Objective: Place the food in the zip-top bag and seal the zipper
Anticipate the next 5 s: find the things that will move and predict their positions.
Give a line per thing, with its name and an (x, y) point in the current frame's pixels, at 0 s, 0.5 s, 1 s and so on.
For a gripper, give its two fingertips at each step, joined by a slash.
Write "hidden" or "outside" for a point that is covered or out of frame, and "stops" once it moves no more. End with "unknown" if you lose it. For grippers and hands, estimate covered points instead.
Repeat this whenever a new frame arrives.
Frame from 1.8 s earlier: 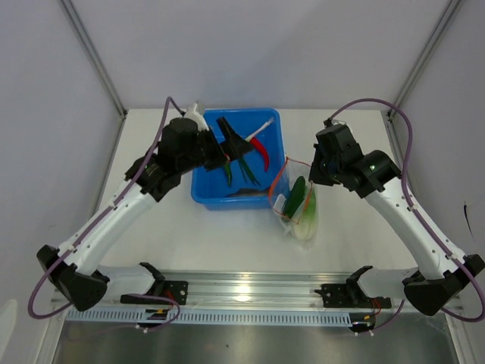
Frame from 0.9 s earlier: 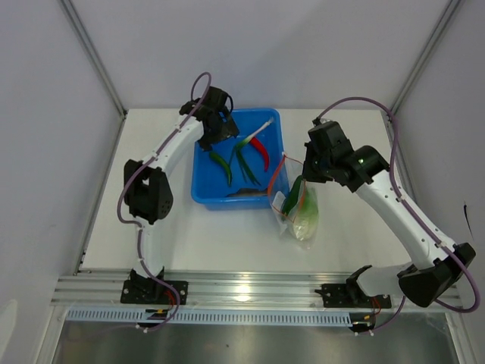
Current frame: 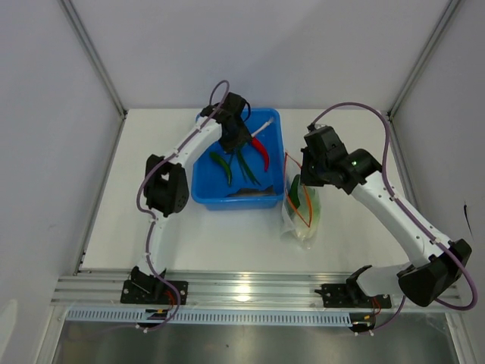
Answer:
blue plastic bin: (238, 158) (238, 158) (238, 158) (236, 165) (235, 170) stops
red chili pepper: (261, 152) (261, 152) (261, 152) (260, 158) (259, 163) (259, 165) (259, 165) (259, 165) (260, 165) (259, 166) (257, 168)
green chili pepper: (224, 166) (224, 166) (224, 166) (220, 173) (218, 179) stops
gray toy fish: (251, 193) (251, 193) (251, 193) (249, 201) (246, 207) stops
green onion: (245, 150) (245, 150) (245, 150) (243, 157) (242, 162) stops
robot's left gripper: (235, 153)/(248, 145) (253, 165)/(266, 160) (246, 188)/(252, 186) (243, 203)/(243, 203) (236, 211)/(236, 211) (259, 153)/(277, 150) (252, 162)/(265, 160) (255, 167)/(265, 163) (257, 170)/(268, 166) (256, 170)/(264, 169) (258, 172)/(262, 171)
robot's right gripper: (302, 179)/(302, 179) (309, 181)/(309, 181) (312, 182)/(312, 182) (313, 183)/(313, 183) (313, 184)/(313, 184) (314, 184)/(314, 184) (315, 185)/(315, 185) (315, 190)/(315, 190) (314, 188)/(314, 188) (317, 187)/(317, 187) (322, 185)/(322, 185)

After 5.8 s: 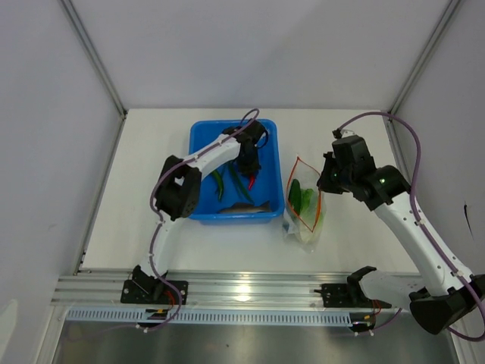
clear zip-top bag with orange zipper: (305, 205) (302, 204) (300, 204) (298, 203) (298, 201) (294, 195) (294, 197) (304, 196) (314, 193) (312, 194) (306, 198)
red chili pepper: (253, 171) (261, 182) (269, 194) (278, 203) (288, 202) (291, 185) (291, 190) (300, 195) (311, 195) (309, 196) (302, 200)
pale green cabbage: (309, 215) (308, 215) (308, 215) (307, 215) (308, 214) (305, 208) (303, 210) (314, 207) (327, 201) (324, 202) (317, 207)
robot's left gripper: (253, 178)/(255, 178) (253, 169)/(255, 169) (254, 198)/(255, 199) (276, 219)/(277, 219) (290, 215)/(291, 214) (296, 185)/(297, 184) (290, 199)/(295, 197) (276, 196)/(289, 195) (257, 187)/(271, 189) (263, 201)/(276, 202) (272, 201)/(283, 201)
robot's right gripper: (319, 183)/(319, 183) (319, 180)/(319, 180) (315, 177)/(315, 177) (300, 177)/(300, 177) (301, 176)/(301, 176) (303, 179)/(303, 179) (299, 179)/(299, 179) (314, 175)/(314, 175) (328, 182)/(328, 182) (330, 162)/(330, 162) (322, 172)/(322, 172)

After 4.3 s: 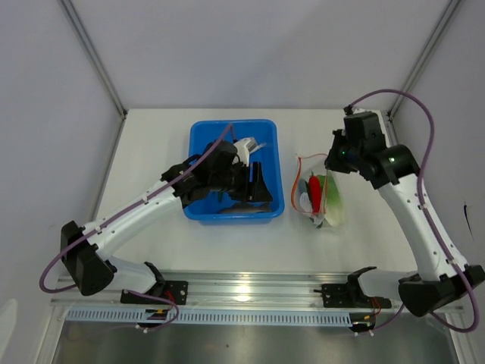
clear zip-top bag with orange zipper: (318, 193) (303, 197) (312, 200) stops
red chili pepper: (314, 194) (299, 199) (308, 202) (308, 202) (307, 202) stops
green chili pepper: (216, 180) (216, 180) (216, 180) (216, 180) (216, 180) (214, 181) (213, 181) (221, 177) (235, 164) (265, 183) (283, 210)
dark green cucumber: (306, 198) (294, 205) (304, 208) stops
pale green cabbage: (331, 200) (313, 205) (323, 208) stops
robot's left gripper: (258, 197)/(271, 199) (271, 205)/(283, 205) (248, 176)/(261, 173) (231, 153)/(245, 147) (214, 167)/(227, 159) (212, 182)/(224, 174) (210, 187)/(219, 181) (215, 185)/(219, 183) (234, 160)/(239, 158) (268, 187)/(272, 186) (284, 220)/(287, 219)
robot's right gripper: (327, 162)/(327, 162) (322, 170)/(322, 170) (327, 173)/(327, 173) (326, 173)/(326, 173) (323, 173)/(323, 173) (322, 173)/(322, 173) (323, 174)/(323, 174) (324, 175)/(324, 175) (324, 174)/(324, 174) (322, 173)/(322, 173) (314, 173)/(314, 173)

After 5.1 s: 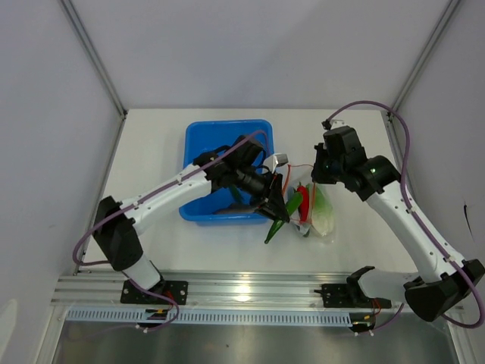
clear zip-top bag with orange zipper: (309, 202) (304, 203) (302, 202) (299, 199) (302, 210) (310, 210) (309, 212) (314, 213) (325, 215) (329, 217) (324, 213)
red chili pepper: (303, 203) (299, 213) (297, 212) (293, 205) (295, 206) (307, 212) (307, 215) (312, 215) (326, 217) (331, 218) (322, 216)
green chili pepper: (286, 215) (298, 197) (301, 199) (301, 195) (304, 205) (317, 205) (317, 209) (321, 209) (335, 209) (340, 212) (331, 211)
dark green cucumber: (302, 211) (299, 214) (295, 212) (292, 209) (290, 219) (304, 221) (303, 223) (308, 223) (318, 223) (323, 224) (316, 224)
pale green cabbage: (321, 210) (315, 209) (314, 210) (309, 207) (312, 226) (323, 220) (322, 224) (327, 225) (339, 226) (347, 227) (341, 224)
robot's left gripper: (285, 222)/(288, 220) (301, 201)/(305, 199) (305, 196)/(309, 193) (303, 194)/(308, 192) (297, 205)/(313, 202) (281, 190)/(303, 192) (276, 204)/(294, 205) (297, 210)/(297, 210) (314, 197)/(314, 197) (308, 212)/(309, 213) (275, 178)/(296, 184)
robot's right gripper: (313, 174)/(313, 174) (309, 180)/(309, 180) (306, 186)/(306, 186) (303, 188)/(303, 188) (316, 183)/(316, 183) (327, 186)/(327, 186) (329, 187)/(329, 187) (332, 189)/(332, 189) (352, 177)/(352, 177) (351, 193)/(351, 193) (343, 186)/(343, 186)

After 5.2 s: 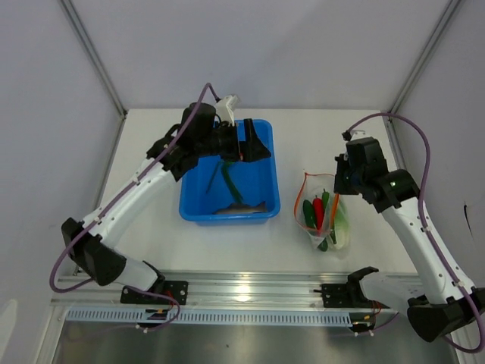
green chili pepper: (327, 211) (324, 221) (322, 221) (321, 218) stops
robot's left gripper: (250, 154)/(271, 155) (234, 168)/(257, 164) (216, 206)/(238, 202) (218, 210)/(237, 208) (227, 215)/(236, 214) (223, 204)/(223, 204) (210, 203)/(231, 201) (212, 223)/(234, 222) (210, 225)/(232, 226) (209, 227)/(226, 229) (228, 191)/(229, 191)
robot's right gripper: (337, 184)/(337, 184) (326, 186)/(326, 186) (325, 182)/(325, 182) (330, 179)/(330, 179) (330, 178)/(330, 178) (331, 178)/(331, 178) (330, 178)/(330, 178) (328, 178)/(328, 178) (330, 177)/(330, 177) stops

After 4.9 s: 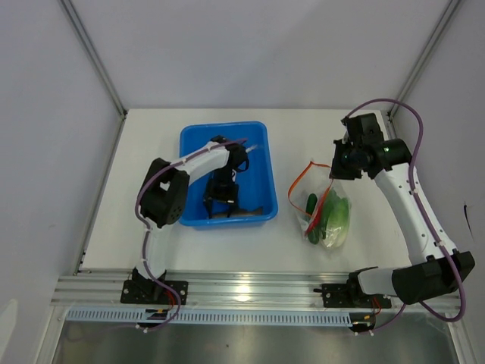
clear zip-top bag with orange zipper: (321, 206) (319, 206) (319, 206) (319, 206) (319, 206) (319, 206) (316, 206) (310, 201) (304, 193) stops
red chili pepper: (317, 213) (317, 213) (318, 212) (318, 212) (318, 212) (317, 212) (314, 212) (307, 206) (299, 194) stops
green chili pepper: (324, 218) (325, 217) (325, 216) (325, 216) (325, 216) (325, 216) (323, 215) (316, 206) (308, 192) (306, 192) (305, 196)
gray toy fish: (236, 213) (240, 207) (241, 205) (242, 204) (236, 200) (233, 193) (240, 165) (253, 170) (266, 194) (272, 207) (279, 201)
dark green cucumber: (312, 218) (312, 218) (311, 218) (311, 218) (311, 218) (311, 218) (310, 219) (304, 213) (296, 203) (296, 203) (294, 206)
pale green cabbage: (336, 220) (336, 219) (336, 219) (336, 219) (336, 219) (336, 219) (334, 217) (328, 210) (319, 200) (318, 200) (315, 204)
robot's left gripper: (211, 217)/(227, 219) (226, 170)/(226, 170) (219, 201)/(241, 201) (220, 212)/(242, 218) (218, 214)/(238, 220) (227, 203)/(235, 205) (240, 169)/(249, 169) (278, 165)/(283, 159) (277, 204)/(282, 197) (280, 218)/(286, 211) (290, 210)/(297, 203)
robot's right gripper: (331, 176)/(331, 176) (330, 176)/(330, 176) (329, 176)/(329, 176) (328, 177)/(328, 177) (328, 176)/(328, 176) (328, 176)/(328, 176) (322, 175)/(322, 175) (313, 168)/(313, 168) (312, 165)/(312, 165) (310, 165)/(310, 165) (305, 167)/(305, 167)

